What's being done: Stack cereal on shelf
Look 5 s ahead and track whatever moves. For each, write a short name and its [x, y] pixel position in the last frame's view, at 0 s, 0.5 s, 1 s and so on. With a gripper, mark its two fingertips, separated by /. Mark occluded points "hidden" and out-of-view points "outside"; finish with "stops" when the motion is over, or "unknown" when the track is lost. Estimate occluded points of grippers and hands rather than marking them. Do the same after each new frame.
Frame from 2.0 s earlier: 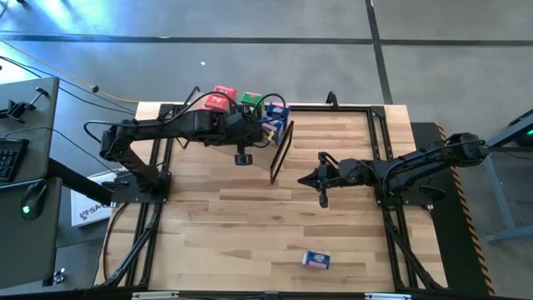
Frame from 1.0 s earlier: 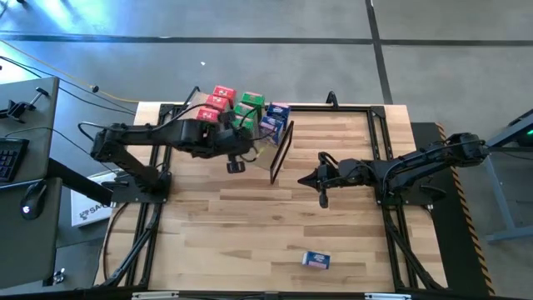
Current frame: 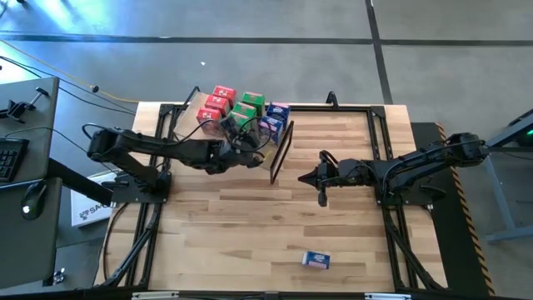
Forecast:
robot's left gripper: [254, 130]/[254, 130] [256, 150]/[256, 150] [260, 176]/[260, 176] [260, 177]/[260, 177] [260, 181]/[260, 181] [255, 185]/[255, 185] [244, 176]/[244, 176] [236, 163]/[236, 163] stops
robot's right gripper: [298, 179]/[298, 179] [297, 180]/[297, 178] [307, 214]/[308, 201] [320, 255]/[325, 237] [319, 270]/[324, 250] [319, 274]/[324, 256] [314, 271]/[317, 259] [303, 260]/[306, 247] [314, 271]/[321, 254] [316, 272]/[323, 257] [307, 270]/[311, 260]

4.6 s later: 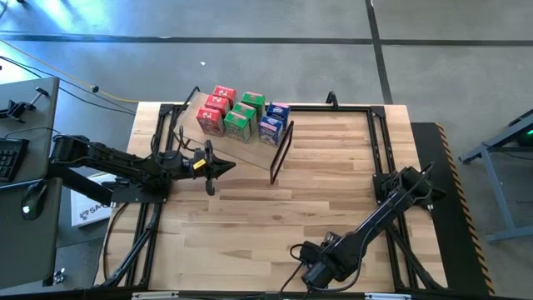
blue cereal box: hidden hidden [261, 160] [262, 147] [263, 144] stops
robot's right gripper: [316, 273]/[321, 260] [304, 263]/[307, 253] [276, 190]/[278, 181] [271, 151]/[273, 142] [270, 150]/[273, 141] [272, 148]/[276, 136] [280, 151]/[285, 138] [280, 155]/[280, 155] [276, 148]/[276, 148] [275, 158]/[275, 158] [301, 162]/[301, 162]

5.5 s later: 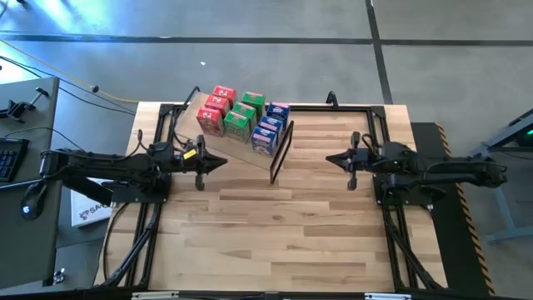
robot's left gripper: [228, 161]/[228, 161] [219, 163]/[219, 163] [215, 160]/[215, 160] [212, 157]/[212, 157] stops
robot's right gripper: [326, 158]/[326, 158] [338, 157]/[338, 157] [342, 155]/[342, 155] [338, 157]/[338, 157] [337, 150]/[337, 150] [340, 143]/[340, 143] stops

